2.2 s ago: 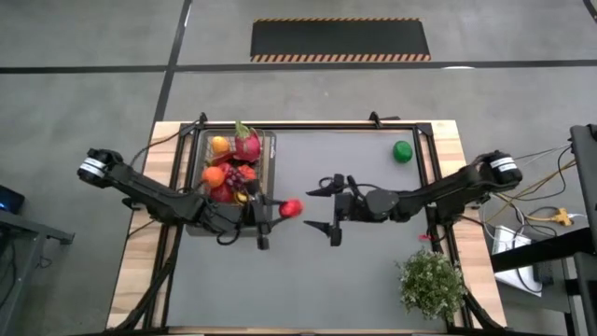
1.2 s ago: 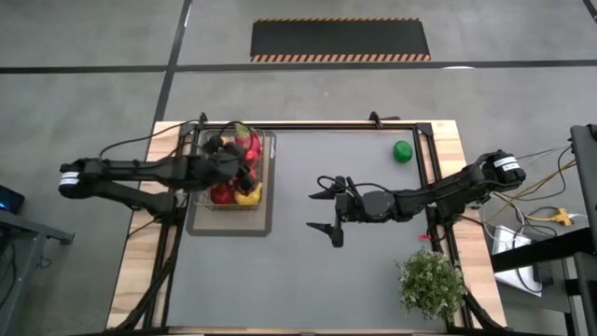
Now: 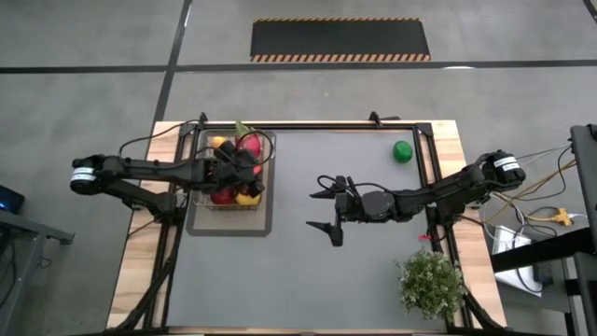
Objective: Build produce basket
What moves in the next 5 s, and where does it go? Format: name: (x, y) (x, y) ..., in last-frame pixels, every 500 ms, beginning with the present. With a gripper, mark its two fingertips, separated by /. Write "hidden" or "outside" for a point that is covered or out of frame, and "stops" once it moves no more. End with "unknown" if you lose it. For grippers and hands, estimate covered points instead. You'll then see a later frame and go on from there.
green lime: (402, 151) (402, 151) (402, 151) (402, 151) (402, 151) (402, 151) (402, 151) hidden hidden hidden (338, 172)
robot's left gripper: (253, 154)/(263, 168) (249, 155)/(259, 170) (253, 157)/(261, 176) (254, 155)/(262, 174) (254, 155)/(262, 174) (254, 155)/(262, 174) (254, 155)/(262, 174) (254, 155)/(262, 174) (254, 155)/(262, 174) (255, 155)/(263, 174) (260, 161)/(266, 180)
robot's right gripper: (307, 221)/(309, 197) (309, 223)/(312, 200) (307, 197)/(317, 178) (337, 154)/(354, 144) (376, 149)/(396, 144) (389, 148)/(407, 143) (390, 150)/(408, 146) (391, 149)/(408, 145) (392, 153)/(409, 149) (381, 154)/(393, 150) (329, 181)/(336, 170)

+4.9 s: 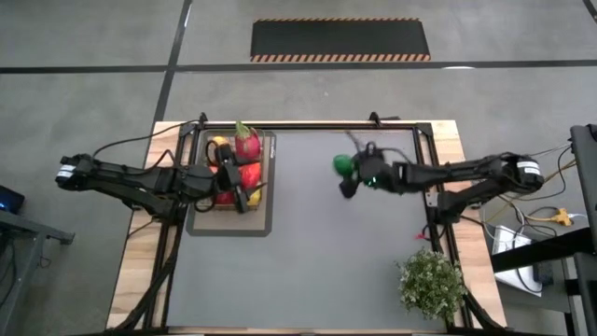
green lime: (344, 165) (314, 200) (309, 203) (309, 203) (310, 203) (310, 203) (309, 205) (309, 205) (309, 204) (308, 206) (298, 207)
robot's left gripper: (258, 159)/(265, 179) (272, 173)/(276, 193) (294, 192)/(294, 213) (307, 197)/(308, 217) (306, 188)/(309, 208) (307, 192)/(308, 204) (307, 196)/(308, 203) (307, 192)/(308, 212) (307, 194)/(308, 211) (307, 194)/(308, 210) (304, 198)/(304, 214)
robot's right gripper: (339, 170)/(349, 161) (313, 207)/(317, 192) (308, 210)/(311, 195) (308, 210)/(311, 195) (308, 210)/(311, 195) (308, 210)/(311, 194) (308, 212)/(311, 196) (308, 213)/(311, 197) (308, 213)/(311, 197) (308, 214)/(311, 195) (309, 213)/(313, 190)

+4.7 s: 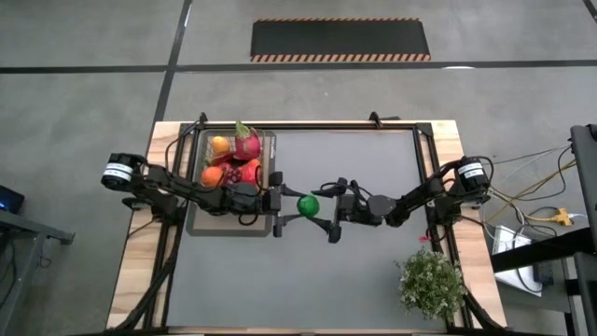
green lime: (308, 206) (291, 208) (260, 184) (229, 160) stops
robot's left gripper: (307, 196)/(308, 211) (294, 199)/(294, 215) (237, 164)/(245, 177) (226, 151)/(236, 161) (227, 149)/(240, 162) (234, 167)/(241, 184) (223, 169)/(226, 189) (225, 173)/(229, 193) (228, 176)/(232, 196) (230, 178)/(234, 197) (233, 181)/(237, 200)
robot's right gripper: (307, 215)/(311, 193) (311, 211)/(315, 189) (314, 207)/(319, 185) (314, 207)/(319, 185) (314, 208)/(318, 186) (316, 218)/(319, 195) (334, 202)/(336, 182) (354, 191)/(357, 171) (374, 175)/(370, 160) (384, 149)/(370, 138) (365, 214)/(358, 193)

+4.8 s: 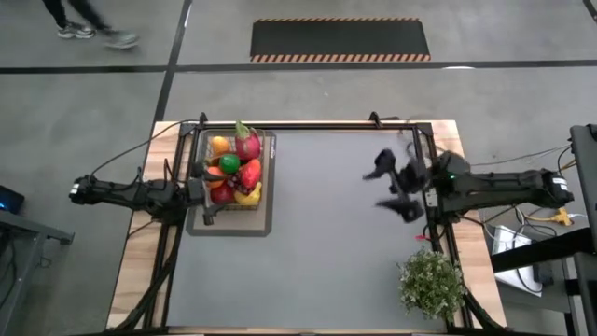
robot's right gripper: (372, 197)/(361, 175) (375, 212)/(369, 191) (376, 205)/(376, 185) (372, 206)/(372, 187) (372, 206)/(372, 187) (372, 206)/(372, 187) (370, 207)/(371, 189) (371, 205)/(372, 187) (376, 204)/(376, 184) stops

